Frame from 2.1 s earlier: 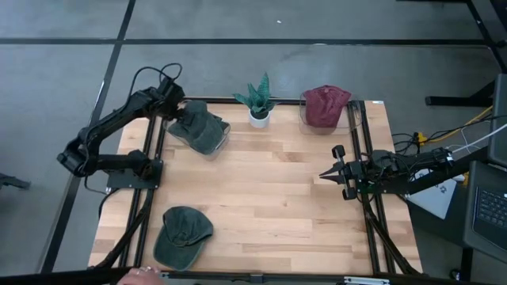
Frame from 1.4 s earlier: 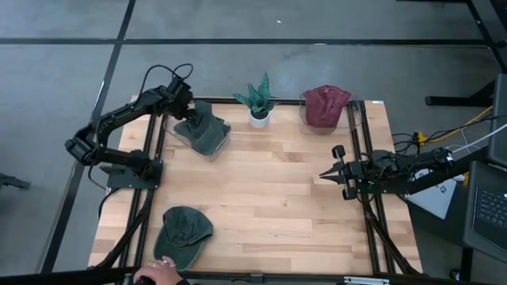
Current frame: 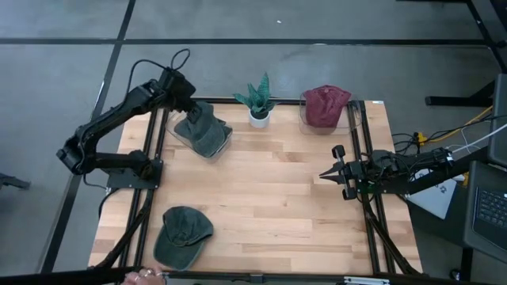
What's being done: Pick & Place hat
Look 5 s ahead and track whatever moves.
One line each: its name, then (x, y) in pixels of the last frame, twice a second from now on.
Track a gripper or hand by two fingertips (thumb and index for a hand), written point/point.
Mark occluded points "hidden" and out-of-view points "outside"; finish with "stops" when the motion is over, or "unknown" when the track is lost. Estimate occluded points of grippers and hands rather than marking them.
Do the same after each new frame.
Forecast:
human hand: (123, 283)/(129, 274) (128, 282)/(140, 268) (132, 282)/(143, 267) outside outside outside outside outside outside outside outside
robot's left gripper: (195, 103)/(201, 109) (197, 106)/(204, 112) (201, 109)/(202, 110) (202, 105)/(202, 105) (199, 101)/(199, 101) (206, 121)/(206, 121) (210, 139)/(210, 139) (214, 136)/(214, 140) (206, 114)/(208, 125) (199, 120)/(204, 128) (205, 126)/(209, 133)

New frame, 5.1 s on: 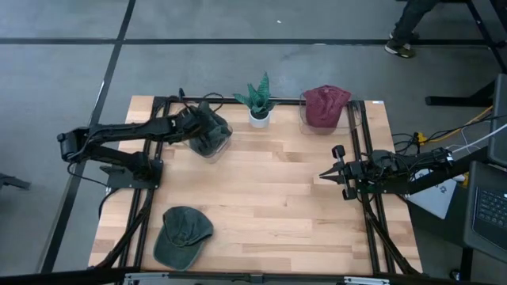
dark green baseball cap: (182, 237) (182, 237) (182, 237) (182, 237) (182, 238) (182, 238) (182, 239) (188, 235) (209, 209) (221, 196) (225, 199)
robot's left gripper: (204, 123)/(208, 130) (205, 125)/(209, 133) (195, 177)/(192, 186) (177, 212)/(170, 220) (186, 215)/(179, 224) (193, 209)/(186, 221) (193, 210)/(187, 219) (196, 214)/(195, 215) (214, 192)/(213, 193) (225, 159)/(225, 160) (221, 184)/(221, 185)

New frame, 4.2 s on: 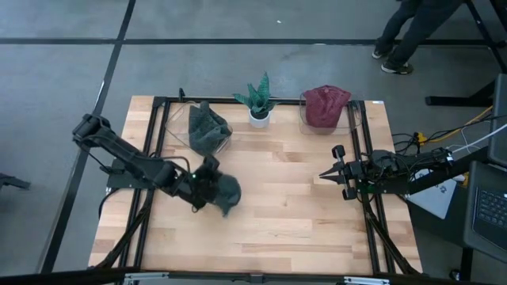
dark green baseball cap: (219, 194) (223, 197) (226, 201) (228, 203) (228, 204) (228, 204) (228, 204) (230, 204) (232, 203) (227, 211) (217, 216)
robot's left gripper: (222, 174)/(222, 175) (223, 167)/(223, 169) (218, 195)/(218, 198) (213, 203)/(211, 214) (216, 206)/(214, 223) (221, 195)/(223, 210) (223, 200)/(228, 211) (226, 200)/(229, 209) (231, 200)/(232, 205) (225, 211)/(225, 211) (219, 209)/(218, 209)

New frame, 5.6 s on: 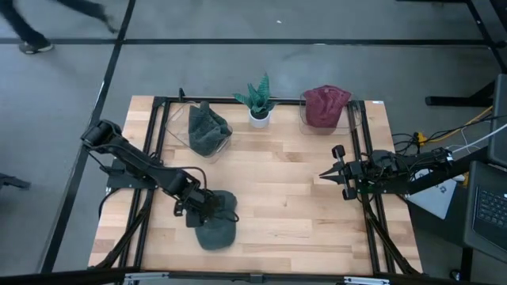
dark green baseball cap: (215, 220) (218, 221) (218, 221) (219, 221) (216, 213) (214, 210) (216, 209) (217, 208) (215, 209) stops
robot's left gripper: (211, 214)/(208, 215) (224, 200)/(218, 208) (214, 201)/(219, 206) (210, 211)/(217, 214) (209, 206)/(218, 209) (208, 205)/(215, 209) (212, 207)/(213, 208) (214, 197)/(214, 197) (211, 200)/(211, 200) stops

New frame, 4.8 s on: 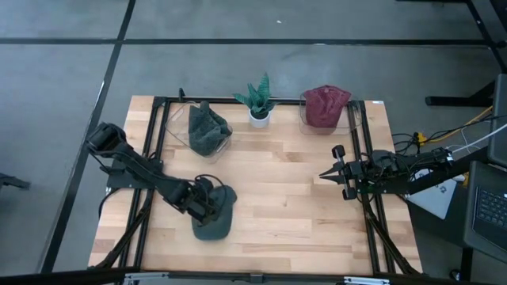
dark green baseball cap: (213, 212) (213, 212) (214, 212) (214, 213) (217, 213) (219, 207) (217, 188) (211, 162) (206, 137) (196, 129) (205, 129)
robot's left gripper: (208, 202)/(211, 204) (204, 201)/(213, 206) (205, 201)/(216, 207) (210, 205)/(217, 209) (214, 207)/(214, 207) (219, 200)/(219, 201) (221, 184)/(221, 184) (217, 159)/(217, 159) (202, 132)/(202, 132) (190, 126)/(190, 126) (199, 125)/(199, 125)

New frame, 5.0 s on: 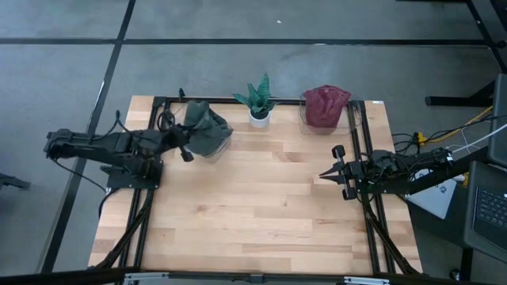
robot's left gripper: (199, 125)/(199, 125) (199, 115)/(199, 115) (194, 120)/(194, 121) (197, 120)/(197, 120) (194, 122)/(194, 122) (196, 132)/(196, 132) (195, 137)/(195, 137) (196, 139)/(196, 139) (194, 135)/(198, 141) (184, 117)/(194, 126) (190, 121)/(198, 131)

